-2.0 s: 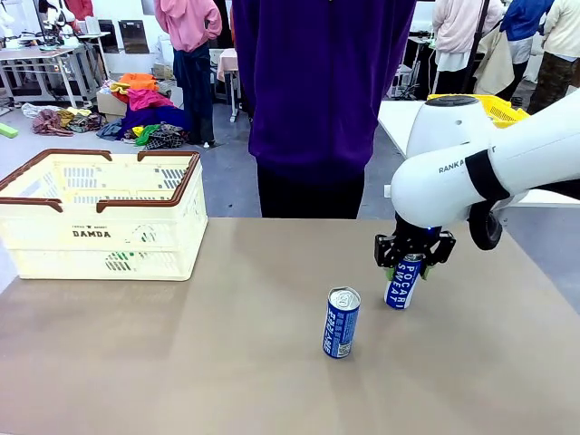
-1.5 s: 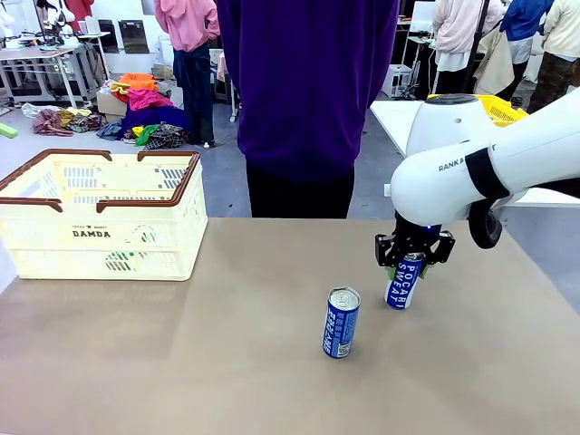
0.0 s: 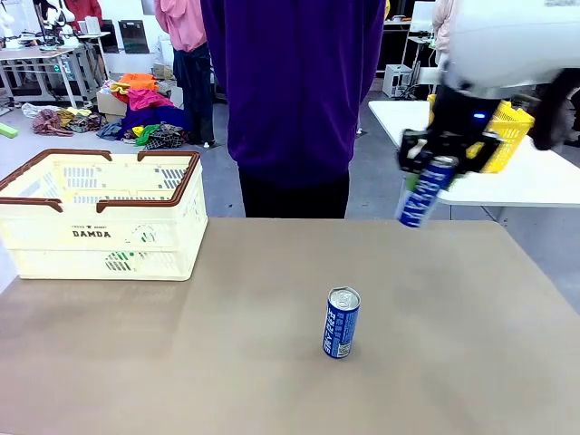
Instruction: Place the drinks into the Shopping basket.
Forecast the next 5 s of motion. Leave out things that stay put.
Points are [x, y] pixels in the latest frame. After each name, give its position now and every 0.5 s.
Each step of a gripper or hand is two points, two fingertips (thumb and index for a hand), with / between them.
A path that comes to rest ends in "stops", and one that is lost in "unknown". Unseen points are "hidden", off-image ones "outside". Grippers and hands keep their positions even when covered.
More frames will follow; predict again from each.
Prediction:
blue Pocari Sweat can: [427, 191] [296, 234] [236, 273] [229, 286] stops
robot's left gripper: [14, 139]/outside [14, 139]/outside [14, 139]/outside [14, 139]/outside [14, 139]/outside [14, 139]/outside [13, 139]/outside [14, 139]/outside [14, 139]/outside [64, 147]/[18, 180] [207, 221]/[143, 216]
robot's right gripper: [447, 191]/[414, 189] [290, 209]/[262, 213] [245, 273]/[219, 282] [243, 277]/[218, 288] [253, 247]/[212, 262] [318, 169]/[274, 165] [475, 167]/[452, 123] [533, 221]/[534, 168] stops

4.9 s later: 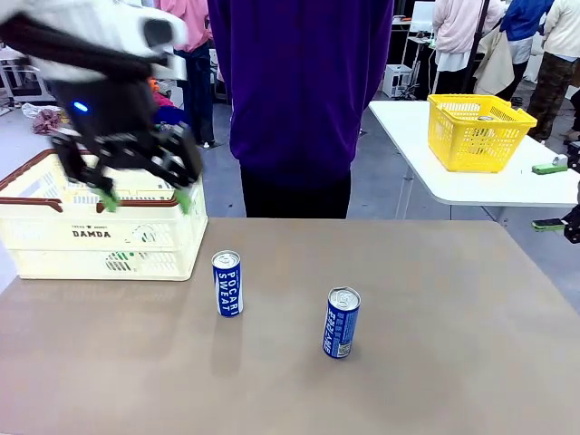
blue Pocari Sweat can: [227, 284] [227, 284] [227, 284] [227, 284] [227, 284] [227, 284] [227, 284] [227, 284] [230, 282] [231, 280] [226, 242]
robot's left gripper: [184, 210]/[118, 207] [230, 225]/[171, 222] [236, 235]/[178, 230] [258, 282]/[206, 274] [261, 285]/[214, 276] [249, 278]/[206, 271] [248, 281]/[205, 276] [249, 287]/[206, 282] [243, 284]/[218, 280] [244, 282]/[219, 279] [243, 258]/[217, 256]

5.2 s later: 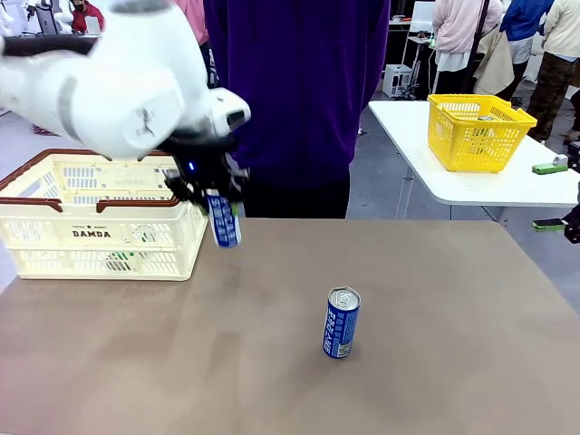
blue Pocari Sweat can: [223, 217] [216, 196] [210, 179] [184, 143] [154, 128] [147, 172] [154, 201] [156, 215] [155, 226] [153, 231] [152, 235]
robot's left gripper: [237, 218]/[211, 218] [226, 185]/[199, 186] [227, 182]/[200, 183] [195, 132]/[170, 135] [161, 118]/[137, 122] [157, 162]/[134, 165] [167, 200]/[145, 203] [169, 209]/[147, 211] [172, 211]/[145, 214] [171, 200]/[133, 203] [168, 192]/[130, 195]

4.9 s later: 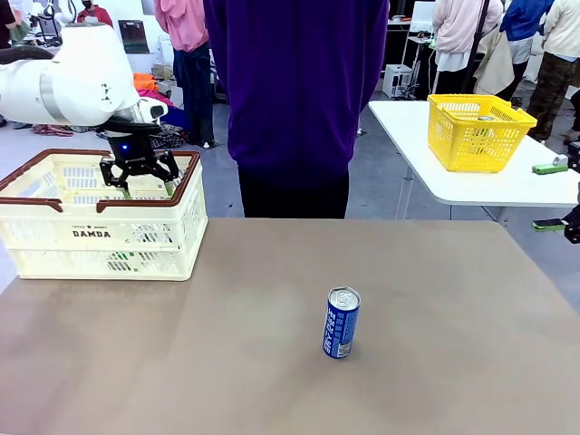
robot's left gripper: [170, 195]/[131, 199] [149, 136]/[109, 144] [116, 93]/[94, 129] [41, 143]/[57, 194] [44, 146]/[58, 196] [43, 146]/[57, 196] [43, 146]/[57, 196] [78, 147]/[78, 196] [224, 197]/[176, 225] [264, 231]/[210, 246] [319, 277]/[256, 279]

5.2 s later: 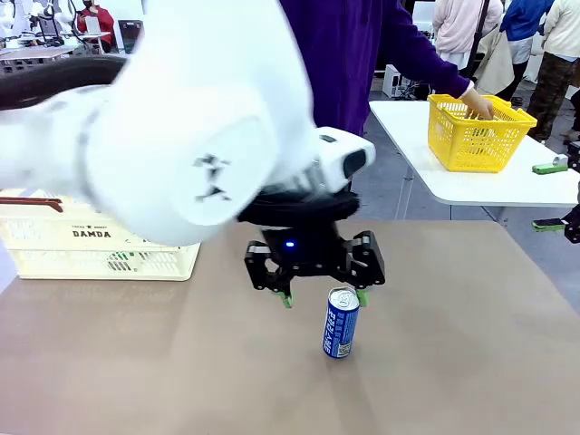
green soda can: [480, 139] [481, 89] [419, 119] [292, 251] [217, 332] [223, 335] [235, 343] [237, 347] [224, 345] [213, 344] [216, 344]
hand on the left: outside outside outside outside [234, 172]/[231, 175] [232, 182]/[229, 185] [232, 187]/[227, 190] [230, 182]/[226, 184] stops
hand on the right: [475, 119]/[489, 121] [469, 75]/[484, 78] [406, 102]/[431, 102] [295, 228]/[311, 240] [231, 295]/[246, 315] [263, 254]/[277, 268] [288, 242]/[293, 255] [257, 289]/[265, 318] [237, 303]/[251, 332] [224, 311]/[240, 341] [240, 297]/[245, 327]
robot's left gripper: [359, 300]/[293, 300] [373, 294]/[312, 298] [376, 289]/[321, 295] [238, 174]/[181, 200] outside [11, 183]/outside [118, 185]/[57, 216] [241, 219]/[169, 237] [265, 240]/[197, 253] [44, 199]/outside [52, 203]/[7, 248]

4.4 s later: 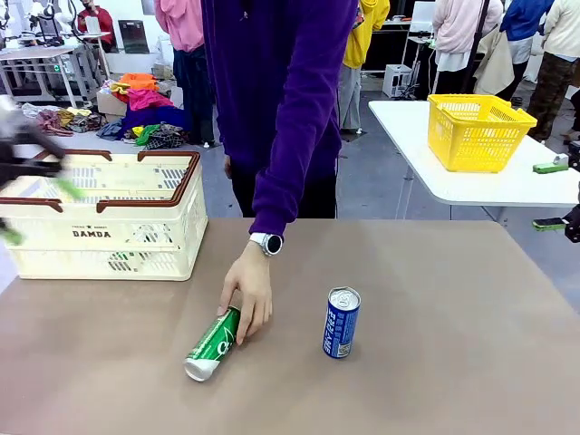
hand on the left: [230, 175]/[228, 178] [230, 178]/[227, 181] [230, 181]/[227, 183] [232, 185]/[229, 188] [239, 203]/[233, 206] [247, 211]/[243, 213] [249, 214]/[241, 217] outside [240, 200]/[232, 204] stops
hand on the right: [220, 314]/[239, 343] [237, 299]/[244, 329] [250, 288]/[248, 317] [271, 225]/[275, 240] [368, 201]/[376, 203] [370, 206]/[378, 209] outside outside outside outside outside
robot's left gripper: [82, 201]/[29, 240] [44, 202]/outside [121, 205]/[68, 244] [182, 213]/[124, 241] [175, 212]/[113, 241] [327, 261]/[257, 273] [390, 299]/[327, 298] [383, 320]/[327, 317] [380, 323]/[327, 320] [372, 317]/[321, 313] [364, 318]/[330, 316]

